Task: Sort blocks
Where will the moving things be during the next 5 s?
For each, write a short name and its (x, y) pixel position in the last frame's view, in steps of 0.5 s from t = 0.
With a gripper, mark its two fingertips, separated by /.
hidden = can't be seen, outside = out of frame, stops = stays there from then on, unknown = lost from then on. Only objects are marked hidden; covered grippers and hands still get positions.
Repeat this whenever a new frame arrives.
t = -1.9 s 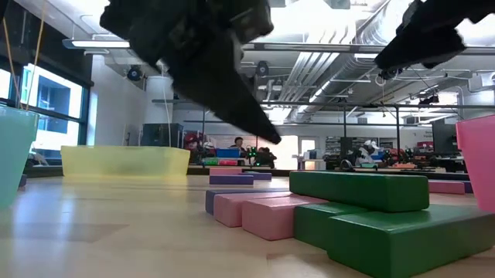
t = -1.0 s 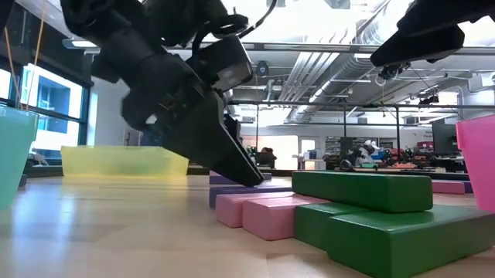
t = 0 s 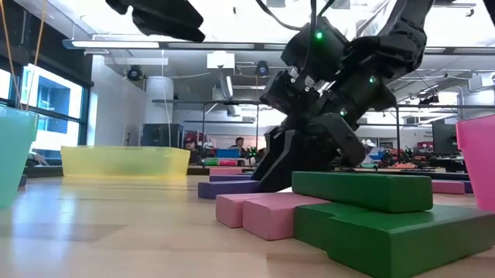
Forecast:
purple block: (233, 189) hidden (79, 177) (101, 176) (111, 176) stops
purple block: (9, 181) (9, 181) (12, 181) (12, 181) (11, 181) (8, 182) (5, 182) (93, 134) (189, 41) hidden hidden
robot's left gripper: (206, 39)/(204, 25) (173, 71)/(177, 56) (168, 79)/(171, 66) (135, 151)/(146, 149) (23, 171)/(26, 179) outside outside (75, 161)/(78, 161) (221, 10)/(221, 2) outside outside
robot's right gripper: (261, 198)/(253, 192) (259, 174)/(259, 174) (270, 98)/(270, 98) (269, 97)/(269, 97) (269, 98)/(269, 98) (270, 99)/(270, 99) (276, 107)/(276, 107) (276, 104)/(276, 104) (250, 102)/(252, 107) outside/(217, 12) outside

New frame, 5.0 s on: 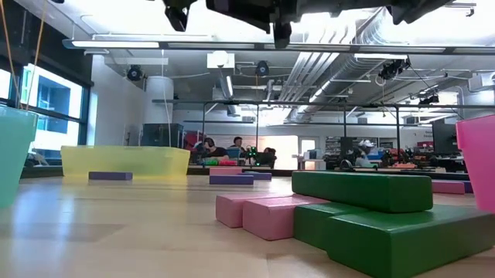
green block: (362, 191) (362, 191) (362, 191) (362, 191) (362, 191) (362, 191) (362, 191) (362, 191) (360, 189) (350, 181) (306, 188)
pink plastic basket: (480, 162) (480, 162) (480, 162) (480, 162) (472, 162) (470, 162) (470, 162) (470, 162) (469, 162) (464, 161) (447, 158)
robot's left gripper: outside (230, 22)/outside (229, 27)/(225, 0) (229, 28)/(225, 2) (229, 29)/(226, 3) (229, 30)/(226, 4) (229, 31)/(227, 7) (222, 42)/(221, 16) (213, 43)/(210, 16) stops
robot's right gripper: outside (323, 29)/(322, 38) outside outside outside outside (428, 10)/(421, 23) (323, 7)/(299, 39) (385, 143)/(301, 131) (393, 192)/(295, 171) (329, 169)/(264, 156)

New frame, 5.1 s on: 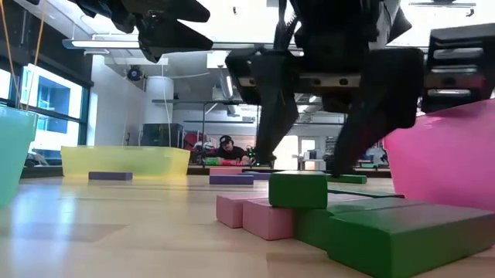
green block: (298, 189) (286, 167) (271, 144) (249, 96) (240, 32) (252, 7) (243, 9) (225, 22) (195, 62) (176, 87) (174, 91)
pink block: (302, 216) (294, 216) (289, 215) stops
robot's left gripper: (213, 45)/(210, 20) (213, 45)/(210, 20) (212, 39)/(209, 19) (200, 35)/(192, 18) (219, 26)/(216, 2) outside outside (230, 5)/(233, 2) (193, 53)/(197, 53) (181, 85)/(184, 87) (181, 86)/(184, 88)
robot's right gripper: (329, 168)/(268, 157) (325, 193)/(281, 187) (293, 128)/(278, 129) (236, 102)/(233, 105) (251, 20)/(252, 25) (246, 1)/(246, 8) outside/(246, 4) (272, 77)/(275, 85) (423, 172)/(418, 174) outside outside

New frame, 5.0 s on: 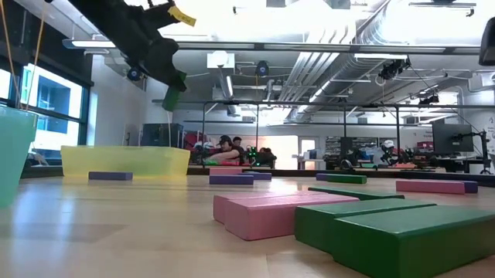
green block: (174, 91) (169, 100) (169, 100) (169, 100) (169, 100) (169, 100) (165, 106) (147, 132) (131, 156) (119, 168) (104, 173)
robot's left gripper: (181, 86)/(184, 88) (176, 95)/(179, 97) (176, 95)/(179, 97) (176, 95)/(179, 97) (176, 95)/(179, 97) (176, 95)/(179, 97) (176, 95)/(179, 97) (152, 124)/(156, 125) (129, 150)/(136, 152) (130, 133)/(140, 134) (204, 93)/(211, 87)
robot's right gripper: outside (485, 67)/(457, 95) (455, 126)/(417, 145) (459, 152)/(428, 164) (413, 98)/(397, 106) outside/(444, 171) (476, 148)/(436, 145) (377, 59)/(373, 58) (371, 46)/(369, 45) (353, 42)/(355, 39) (323, 92)/(332, 87)

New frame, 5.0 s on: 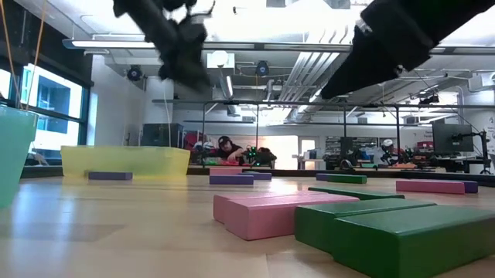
pink block: (266, 208) (266, 208) (266, 208) (246, 201) (222, 194) (167, 139) (94, 59) hidden hidden hidden hidden
robot's left gripper: (204, 93)/(211, 87) (230, 42)/(223, 23) (291, 138)/(297, 133) (239, 188)/(251, 191) (224, 174)/(242, 175) (193, 186)/(197, 188) outside outside outside outside (62, 56)/(56, 36)
robot's right gripper: (323, 92)/(332, 87) (331, 93)/(336, 86) (357, 112)/(353, 106) (401, 107)/(384, 99) (409, 106)/(392, 99) (409, 106)/(392, 99) (403, 100)/(388, 93) stops

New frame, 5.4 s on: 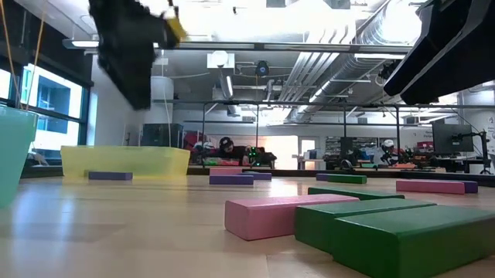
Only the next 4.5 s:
purple block: (111, 176) (112, 176) (114, 176) (149, 180) (156, 181) (173, 181) hidden hidden hidden hidden
robot's left gripper: (140, 110)/(147, 110) (110, 158)/(121, 165) (124, 172)/(137, 177) (180, 148)/(188, 141) (169, 169)/(166, 178) (175, 192)/(175, 194) outside outside outside outside
robot's right gripper: (401, 98)/(387, 91) (398, 97)/(384, 91) (398, 97)/(384, 91) (398, 97)/(384, 91) (397, 96)/(384, 91) (395, 93)/(382, 89) (354, 44)/(345, 49) outside outside outside

